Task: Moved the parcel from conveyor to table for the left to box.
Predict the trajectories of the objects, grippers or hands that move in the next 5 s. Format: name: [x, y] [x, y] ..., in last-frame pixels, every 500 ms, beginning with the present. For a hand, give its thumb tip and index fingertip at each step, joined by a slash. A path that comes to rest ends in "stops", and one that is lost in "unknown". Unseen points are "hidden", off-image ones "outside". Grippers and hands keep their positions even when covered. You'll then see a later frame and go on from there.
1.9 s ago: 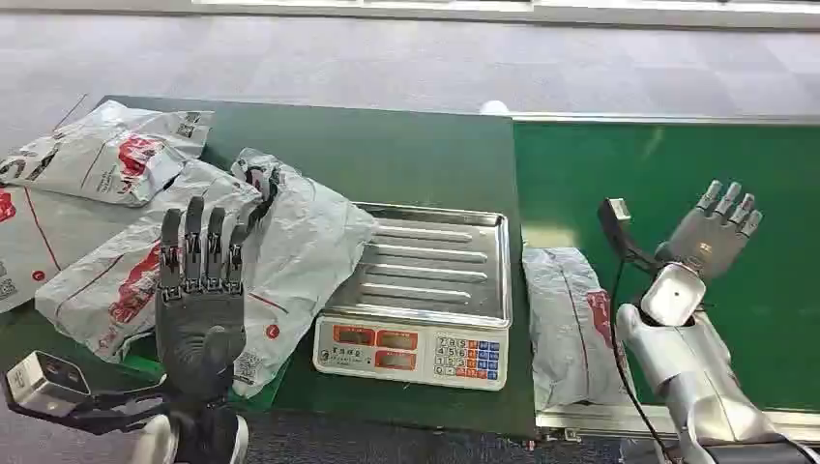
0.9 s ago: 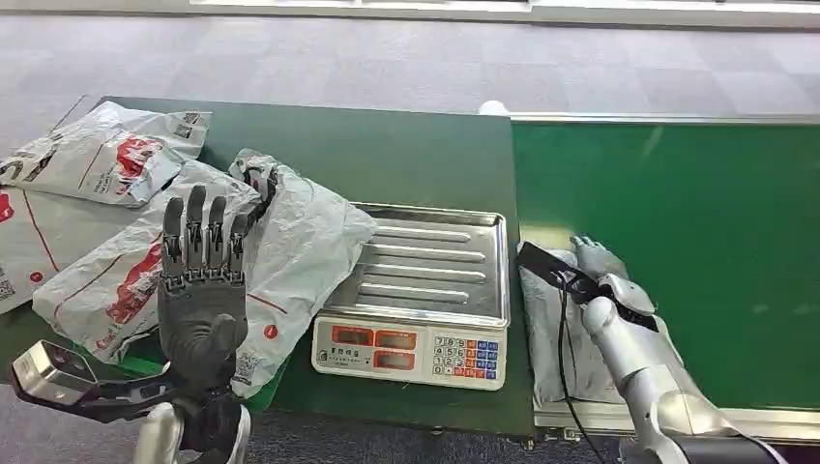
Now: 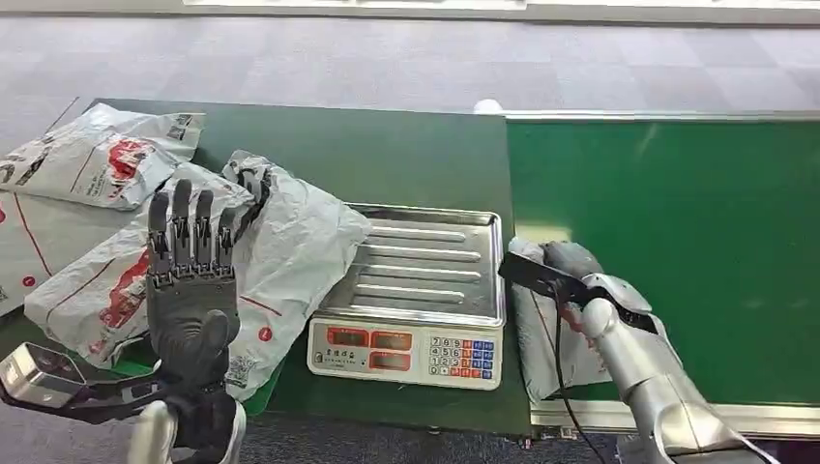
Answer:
grey plastic parcel with red print: [564, 320] [557, 320] [557, 320] [651, 46] [636, 121] [578, 174] [489, 192] [456, 206] [429, 237] [480, 241] [484, 265]
left robot hand: [215, 317]/[160, 195] [208, 323]/[146, 197] [206, 323]/[145, 197] [202, 314]/[149, 192] [229, 308]/[181, 187] [246, 303]/[202, 184] [249, 306]/[205, 186] [250, 314]/[206, 191] [252, 313]/[205, 190] [252, 302]/[202, 183] [254, 296]/[200, 179]
right robot hand: [532, 269]/[541, 246] [523, 265]/[515, 241] [523, 265]/[515, 241] [661, 115]/[685, 97] [716, 115]/[740, 89] [665, 120]/[682, 90] [517, 139]/[534, 91] [463, 166]/[504, 74] [455, 170]/[512, 49] [484, 163]/[548, 36] [504, 167]/[578, 29]

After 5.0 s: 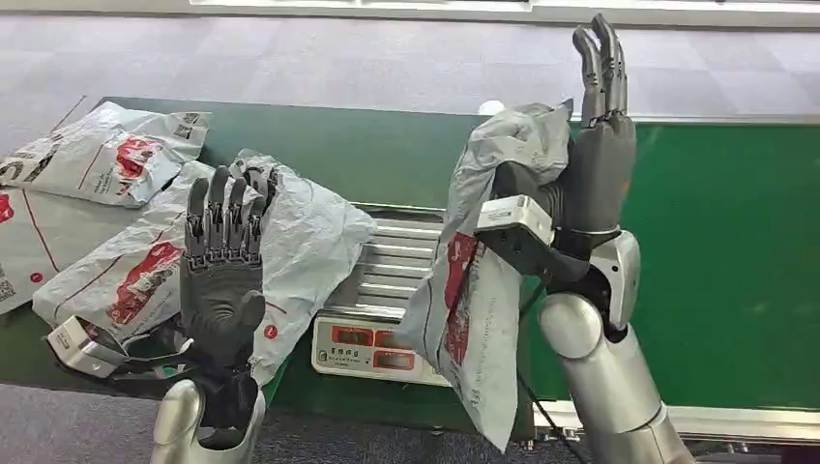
grey plastic parcel with red print: [484, 265] [445, 263] [405, 260] [404, 256] [404, 256] [402, 255] [400, 251] [393, 250] [347, 198] [151, 127] [147, 173]
left robot hand: [254, 296]/[200, 179] [259, 296]/[206, 179] [264, 296]/[213, 179] [258, 306]/[201, 191] [348, 277]/[292, 167] [359, 252]/[372, 197] [363, 246]/[415, 229] [357, 251]/[404, 238] [317, 175]/[357, 154] [173, 109]/[192, 68] [156, 156]/[141, 133]
right robot hand: [504, 167]/[578, 29] [456, 189]/[489, 105] [407, 211]/[400, 181] [464, 133]/[512, 0] [551, 269]/[774, 92] [555, 213]/[795, 112] [571, 166]/[810, 118] [580, 161]/[812, 123] [591, 177]/[816, 150] [600, 192]/[818, 199] [611, 182]/[818, 231]

